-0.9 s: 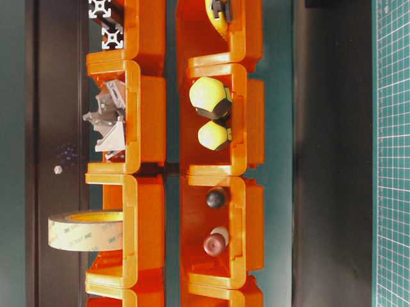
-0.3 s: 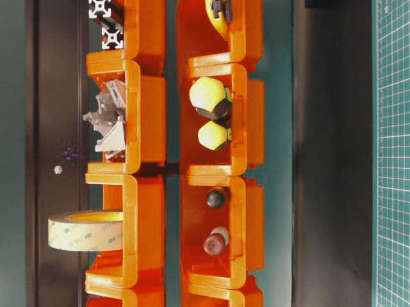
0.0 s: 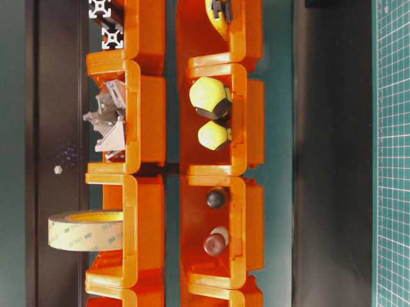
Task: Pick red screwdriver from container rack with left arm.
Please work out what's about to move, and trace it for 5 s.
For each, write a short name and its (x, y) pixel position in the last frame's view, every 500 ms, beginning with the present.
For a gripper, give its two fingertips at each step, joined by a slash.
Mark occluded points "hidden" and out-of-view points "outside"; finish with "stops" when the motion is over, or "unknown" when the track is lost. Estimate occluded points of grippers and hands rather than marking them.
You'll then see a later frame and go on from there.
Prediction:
red screwdriver: (217, 240) (217, 240) (217, 240) (217, 240) (217, 240) (217, 240) (217, 240) (203, 239) (179, 237) (64, 204) (102, 179)
black gripper: outside (158, 263)/(163, 271) (186, 250)/(191, 257) (192, 241)/(197, 247) (183, 232)/(223, 237) (194, 237)/(251, 245) (200, 238)/(253, 246) (185, 237)/(222, 244) (156, 237)/(172, 244) outside (61, 184)/(104, 209)

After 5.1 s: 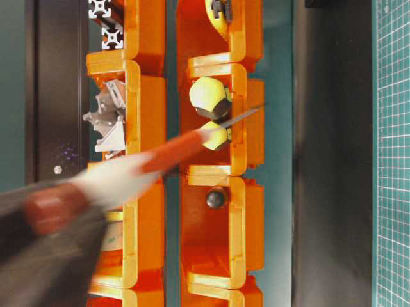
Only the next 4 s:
red screwdriver: (123, 175) (299, 163) (334, 159) (351, 148) (383, 128) (405, 115) stops
black gripper: (61, 184)/(104, 209) (256, 167)/(293, 185) (298, 161)/(331, 176) outside outside outside outside outside outside

